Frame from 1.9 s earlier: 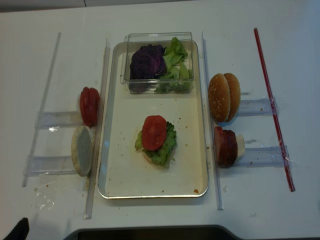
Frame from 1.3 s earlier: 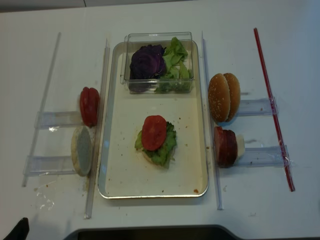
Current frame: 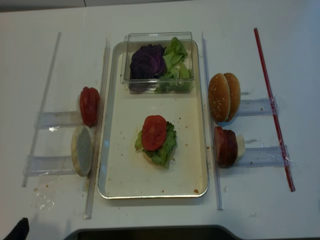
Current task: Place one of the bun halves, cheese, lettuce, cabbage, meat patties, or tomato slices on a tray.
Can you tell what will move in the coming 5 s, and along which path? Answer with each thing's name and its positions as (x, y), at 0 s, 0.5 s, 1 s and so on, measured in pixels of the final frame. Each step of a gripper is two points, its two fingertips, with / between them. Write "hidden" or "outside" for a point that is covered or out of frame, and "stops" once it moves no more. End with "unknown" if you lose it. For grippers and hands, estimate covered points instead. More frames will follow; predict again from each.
robot's right gripper: outside outside outside outside (314, 65)/outside (283, 71)/(308, 73) (242, 99)/(266, 100) (221, 121)/(244, 121) (212, 132)/(233, 133) (213, 139)/(234, 140) (216, 141)/(231, 141)

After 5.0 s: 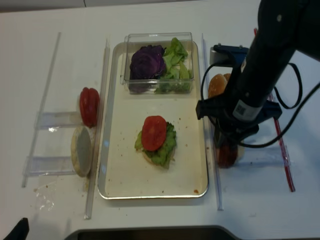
pink meat slice: (219, 145) (219, 145) (219, 145) (219, 145) (218, 143) (215, 136) (215, 128) (211, 122) (198, 110) (180, 109) (166, 111)
robot's right gripper: (216, 141)/(231, 142) (213, 132)/(227, 133) (213, 136)/(227, 137) (218, 136)/(223, 136) (218, 132)/(223, 132) (213, 127)/(219, 127) (211, 119)/(217, 119) (210, 116)/(215, 116) (194, 97)/(199, 97) (168, 96)/(173, 96) (152, 94)/(156, 95)

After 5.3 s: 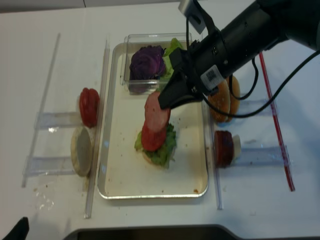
pink meat slice: (157, 112) (155, 122) (154, 122) (154, 125) (153, 129) (153, 132) (154, 132) (155, 133) (157, 135) stops
robot's right gripper: (149, 97)/(153, 98) (146, 109)/(149, 110) (149, 110)/(153, 111) (151, 109)/(154, 111) (148, 116)/(151, 117) (149, 119)/(152, 121) (146, 117)/(156, 122) (142, 117)/(157, 125) (149, 125)/(165, 131) (155, 126)/(171, 131) (156, 116)/(174, 120)

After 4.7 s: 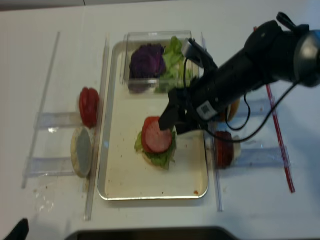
robot's right gripper: (154, 119)/(171, 125) (157, 115)/(176, 119) (168, 121)/(188, 123) (181, 97)/(202, 97) (200, 100)/(221, 97) (241, 87)/(265, 83) (289, 91)/(318, 87) (312, 117)/outside outside outside outside

